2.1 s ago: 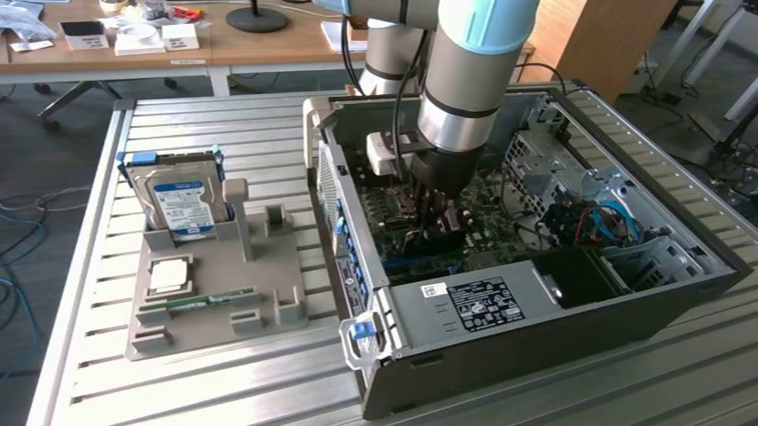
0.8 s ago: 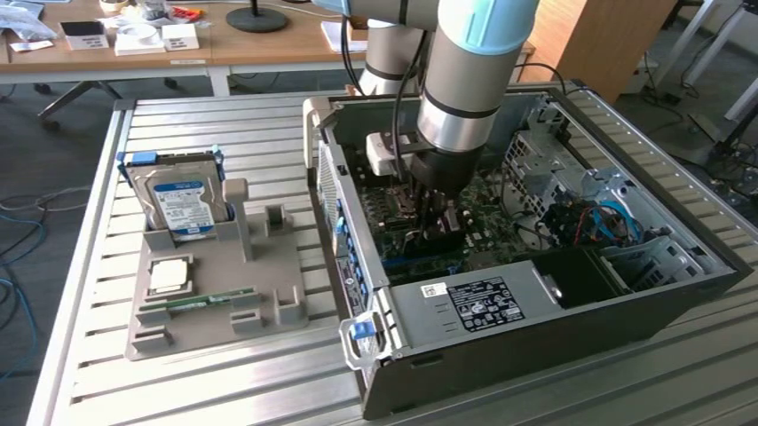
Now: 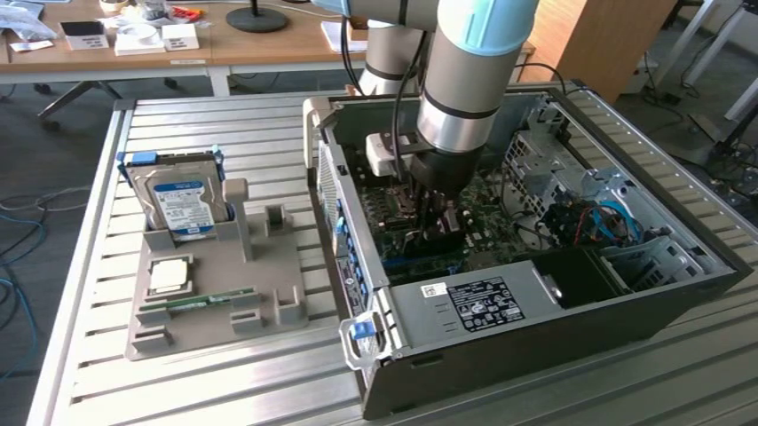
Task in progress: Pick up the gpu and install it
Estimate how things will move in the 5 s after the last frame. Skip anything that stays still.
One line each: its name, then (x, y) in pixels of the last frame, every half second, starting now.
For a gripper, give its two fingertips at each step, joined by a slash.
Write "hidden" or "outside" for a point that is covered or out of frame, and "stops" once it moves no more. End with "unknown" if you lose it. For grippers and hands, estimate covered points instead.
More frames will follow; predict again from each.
gripper: (423, 230)/(426, 240) (423, 230)/(426, 240) (423, 230)/(426, 240) (421, 227)/(428, 243) (419, 221)/(431, 248) (418, 215)/(433, 252) (418, 214)/(433, 251) (419, 210)/(434, 247) (420, 205)/(436, 243) (421, 200)/(437, 237) (422, 194)/(439, 231)

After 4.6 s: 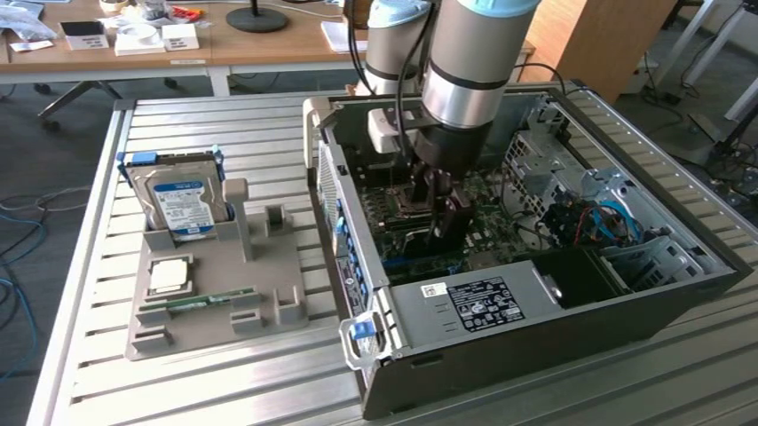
gripper: (421, 199)/(437, 237) (423, 190)/(440, 228) (425, 184)/(442, 222) (425, 183)/(442, 220) (425, 182)/(442, 220) (425, 182)/(442, 220) (425, 183)/(442, 220) (427, 191)/(438, 215) (429, 197)/(436, 211) (432, 203)/(433, 204) (432, 204)/(432, 204)

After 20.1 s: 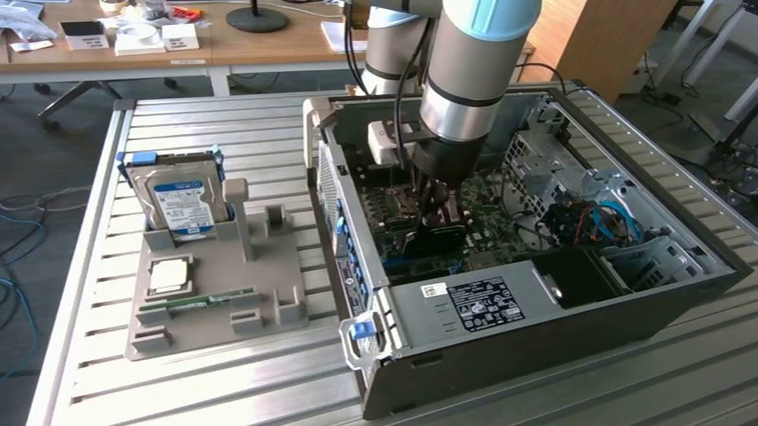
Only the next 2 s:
gripper: (426, 225)/(426, 225) (427, 220)/(427, 220) (429, 213)/(429, 214) (430, 207)/(430, 207) (432, 201)/(432, 201)

